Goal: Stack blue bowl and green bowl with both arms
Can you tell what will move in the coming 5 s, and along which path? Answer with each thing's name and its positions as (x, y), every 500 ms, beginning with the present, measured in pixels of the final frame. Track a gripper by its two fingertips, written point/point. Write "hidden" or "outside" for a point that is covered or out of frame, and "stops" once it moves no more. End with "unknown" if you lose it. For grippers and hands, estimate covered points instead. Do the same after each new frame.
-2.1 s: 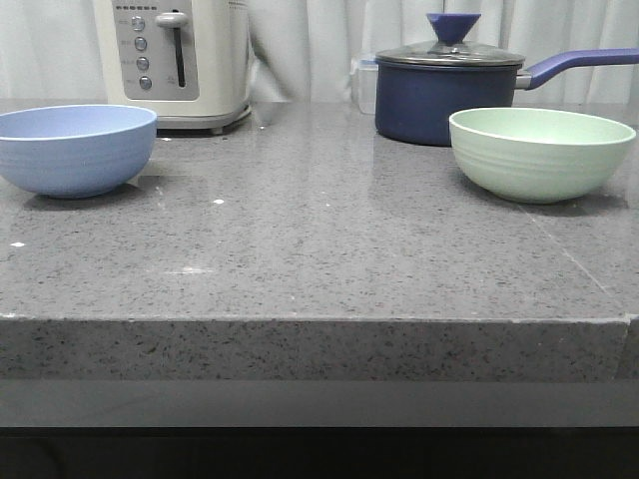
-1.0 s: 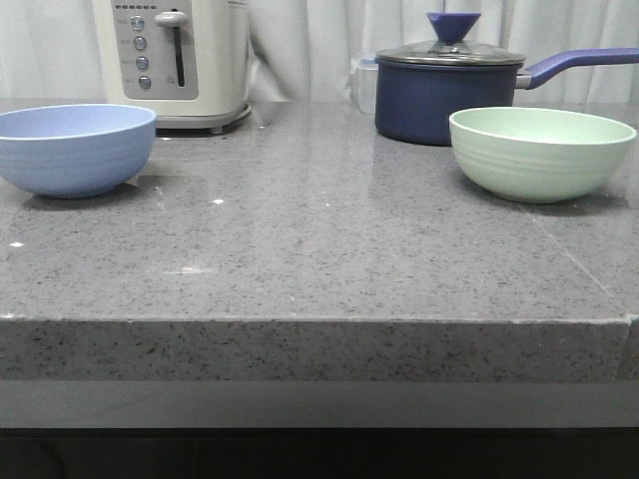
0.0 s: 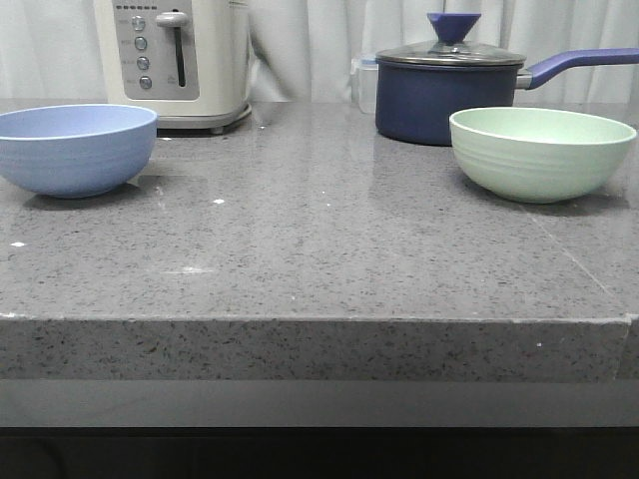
green bowl: (542, 155) (542, 155) (542, 155) (542, 155) (541, 154) (539, 154) (522, 109) (369, 110) (336, 157) stops
right gripper: outside outside outside outside (613, 98)/(631, 102) (591, 138)/(619, 143) (574, 96)/(599, 100) (421, 96)/(444, 97) (387, 142)/(409, 139) (401, 116)/(429, 113) (476, 74)/(497, 72)

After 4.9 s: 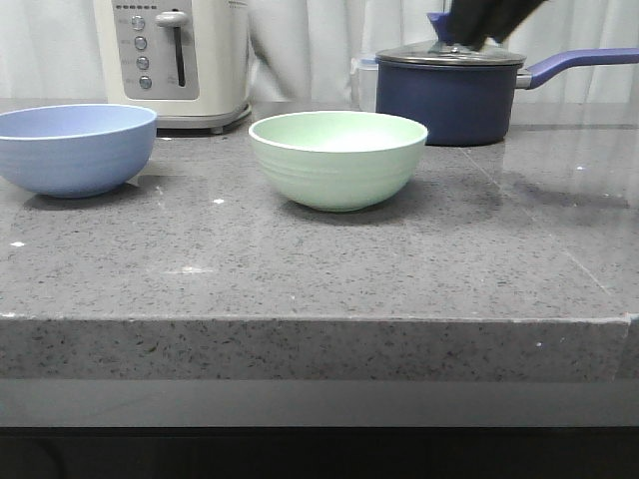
blue bowl: (72, 150) (72, 150) (72, 150) (72, 150) (72, 150) (72, 150) (71, 150) (66, 150) (99, 120) (239, 43) (286, 74)
left gripper: outside outside outside outside outside outside (14, 136)/(0, 140) (25, 141)/(0, 148) (59, 108)/(32, 117) (204, 26)/(171, 34) (249, 61)/(215, 67)
right gripper: (462, 48)/(487, 45) (517, 157)/(525, 159) (456, 189)/(464, 192) (453, 185)/(460, 188) stops

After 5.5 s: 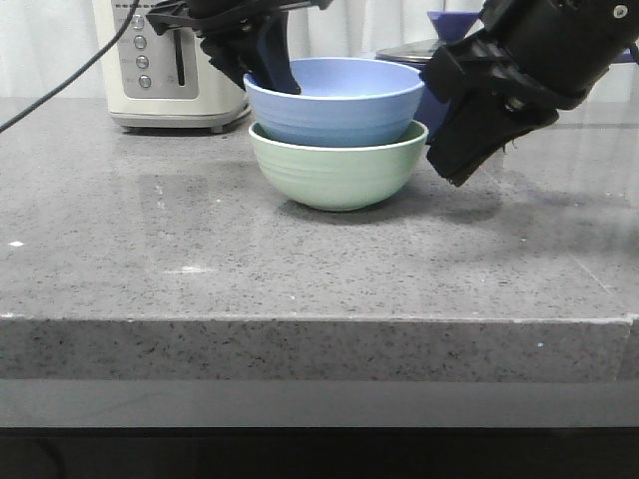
right gripper: (450, 183)/(458, 186) (450, 183)/(458, 186) (450, 183)/(458, 186) (450, 183)/(458, 186) (451, 182)/(459, 185) (498, 103)/(507, 107) outside outside outside outside outside

